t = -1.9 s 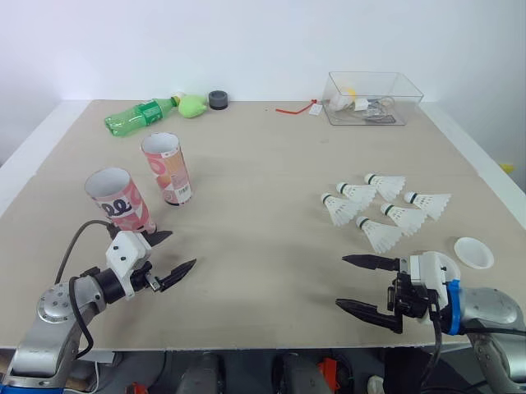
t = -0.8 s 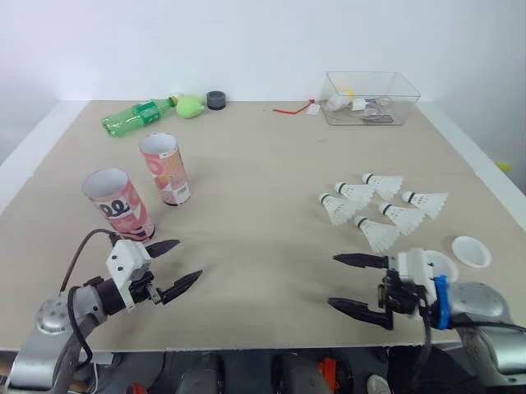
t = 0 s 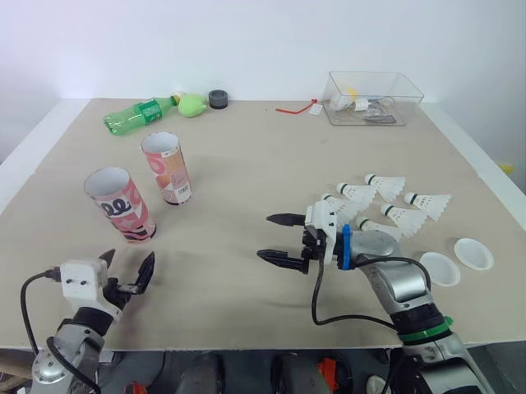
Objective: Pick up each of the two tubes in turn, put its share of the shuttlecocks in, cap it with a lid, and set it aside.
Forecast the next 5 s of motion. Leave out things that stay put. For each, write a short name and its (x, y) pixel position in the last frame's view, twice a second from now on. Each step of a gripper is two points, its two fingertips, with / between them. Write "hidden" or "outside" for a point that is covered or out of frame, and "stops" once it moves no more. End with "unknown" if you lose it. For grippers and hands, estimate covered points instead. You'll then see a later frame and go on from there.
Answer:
pink tube with dark lettering: (122, 205) (122, 205) (117, 200) (119, 196) (133, 203) (199, 213) (253, 218) (268, 218) (272, 213) stops
white shuttlecock: (379, 234) (379, 234) (379, 234) (379, 234) (379, 234) (379, 234) (379, 234) (379, 234) (379, 234) (383, 234) (391, 220)
left gripper: (114, 249)/(154, 251) (113, 239)/(148, 241) (113, 220)/(151, 225) (119, 211)/(155, 216) (131, 218)/(163, 226) (189, 227)/(201, 243) (236, 233)/(235, 255) (248, 233)/(248, 254) (253, 230)/(253, 250) stops
right gripper: (266, 218)/(256, 253) (267, 218)/(256, 253) (271, 218)/(260, 252) (274, 219)/(264, 253) (281, 217)/(269, 252) (304, 216)/(292, 251) (347, 215)/(327, 245) (404, 221)/(376, 240) (394, 234)/(367, 243) (384, 239)/(356, 244) (396, 229)/(381, 233)

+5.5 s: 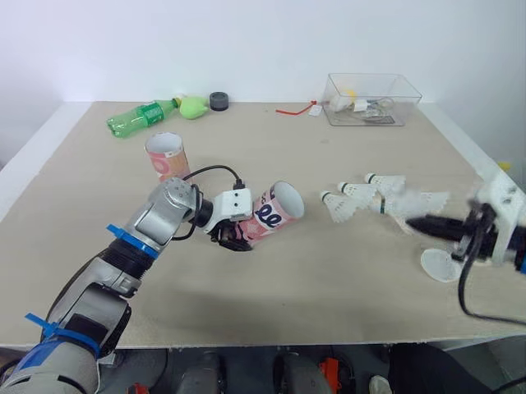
white shuttlecock: (339, 209) (339, 209) (339, 209) (339, 207) (338, 205) (337, 202) (333, 197) (322, 175) (315, 163) hidden hidden
right gripper: (408, 219)/(405, 222) (363, 194)/(362, 216) (318, 168)/(320, 211) (311, 169)/(306, 210) (330, 189)/(311, 212) (342, 205)/(318, 213) (333, 203)/(327, 204) (332, 185)/(326, 190) (334, 165)/(326, 179) (340, 140)/(327, 177) (382, 153)/(359, 185)

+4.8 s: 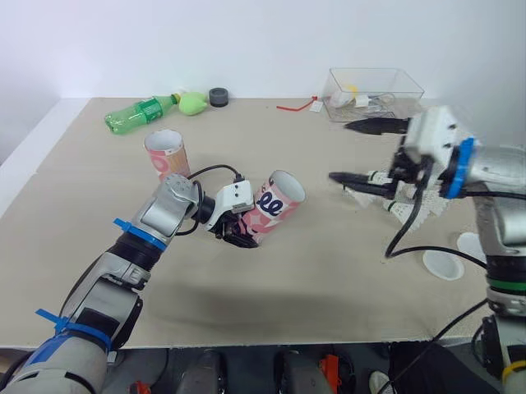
white shuttlecock: (405, 213) (403, 211) (403, 211) (403, 211) (407, 209) (408, 111) (310, 163) (299, 180) (290, 193) (287, 194) (288, 198)
left gripper: (256, 224)/(259, 245) (256, 225)/(259, 246) (259, 227)/(261, 248) (256, 227)/(258, 249) (256, 227)/(258, 249) (255, 223)/(258, 245) (261, 222)/(265, 244) (262, 223)/(266, 244) (264, 224)/(268, 245) (270, 225)/(276, 248) (270, 227)/(274, 250)
right gripper: (344, 126)/(328, 175) (441, 194)/(404, 199) (424, 213)/(394, 214) (403, 208)/(394, 209) (404, 209)/(397, 210) (413, 123)/(409, 126) (321, 174)/(313, 181) (307, 168)/(309, 192) (303, 163)/(310, 200) (336, 159)/(332, 197) (326, 173)/(322, 199)

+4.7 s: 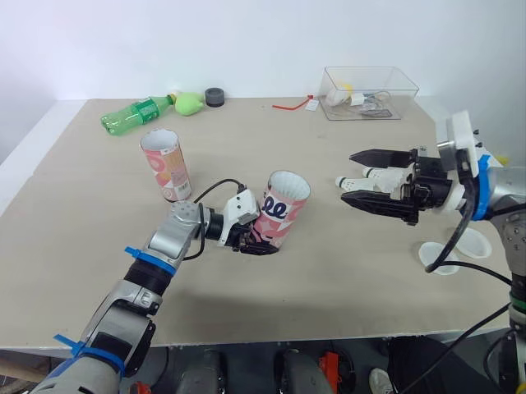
pink tube with dark lettering: (282, 210) (282, 212) (281, 213) (280, 210) (282, 207) (281, 210) (286, 221) (291, 228) (294, 231) (295, 226) (296, 218)
white shuttlecock: (285, 195) (290, 200) (293, 203) hidden (287, 193) (283, 196) (288, 209) (293, 218) (296, 220) (297, 215) (298, 206)
white round lid: (439, 259) (439, 259) (439, 259) (439, 259) (439, 259) (439, 259) (439, 259) (439, 259) (438, 258) (416, 235) (379, 198)
left gripper: (273, 226)/(279, 250) (268, 228)/(271, 251) (264, 230)/(267, 252) (265, 227)/(270, 248) (272, 222)/(276, 245) (279, 222)/(290, 244) (284, 232)/(296, 256) (288, 240)/(298, 264) (291, 242)/(300, 267) (292, 238)/(302, 262) (293, 231)/(304, 254)
right gripper: (349, 158)/(340, 196) (311, 184)/(309, 200) (282, 208)/(284, 211) (274, 214)/(276, 218) (335, 149)/(335, 153) (359, 168)/(357, 172) (413, 209)/(395, 228) (428, 237)/(417, 267) (429, 257)/(426, 279) (410, 243)/(410, 255) (381, 208)/(382, 217)

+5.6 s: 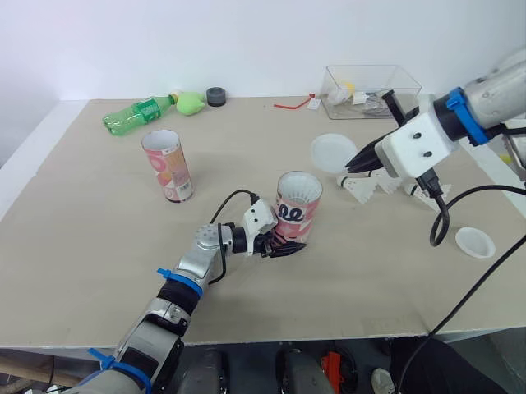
white round lid: (334, 154) (306, 153) (297, 176) (303, 178) (303, 179) (301, 181) (300, 182) (297, 181) (295, 181) (292, 182) (289, 183)
right gripper: (345, 167)/(348, 171) (320, 166)/(323, 171) (311, 185)/(315, 189) (319, 189)/(322, 193) (318, 191)/(322, 194) (308, 181)/(331, 201) (299, 127)/(317, 162) (285, 152)/(288, 163) (281, 177)/(283, 182) (281, 184)/(283, 188) (282, 186)/(284, 190)

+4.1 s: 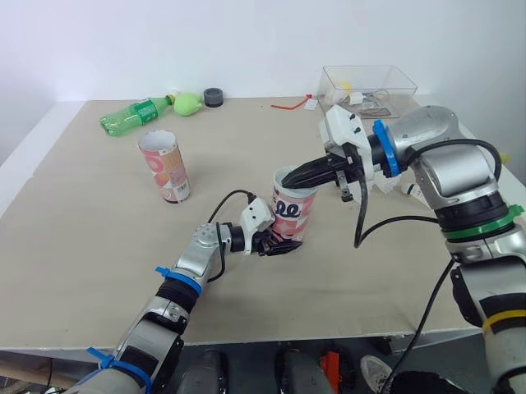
pink tube with dark lettering: (293, 207) (289, 207) (286, 207) (283, 206) (282, 206) (281, 207) (282, 209) (287, 210) (291, 211) (291, 215) (290, 219)
white round lid: (295, 181) (292, 182) (288, 183) (284, 181) (283, 182) (282, 182) (283, 186) (290, 186) (294, 187) (294, 191) (293, 195)
left gripper: (290, 221)/(302, 243) (287, 221)/(299, 243) (284, 220)/(296, 243) (282, 219)/(294, 241) (282, 219)/(294, 241) (281, 220)/(294, 242) (281, 221)/(293, 243) (285, 223)/(297, 245) (288, 224)/(300, 246) (287, 223)/(300, 251) (283, 222)/(296, 256)
right gripper: (281, 181)/(283, 185) (282, 184)/(283, 188) (280, 186)/(282, 190) (272, 183)/(273, 187) (269, 183)/(272, 187) (267, 182)/(270, 186) (268, 185)/(271, 189) (273, 179)/(274, 183) (310, 174)/(311, 178) (331, 191)/(331, 210) (323, 219)/(321, 256)

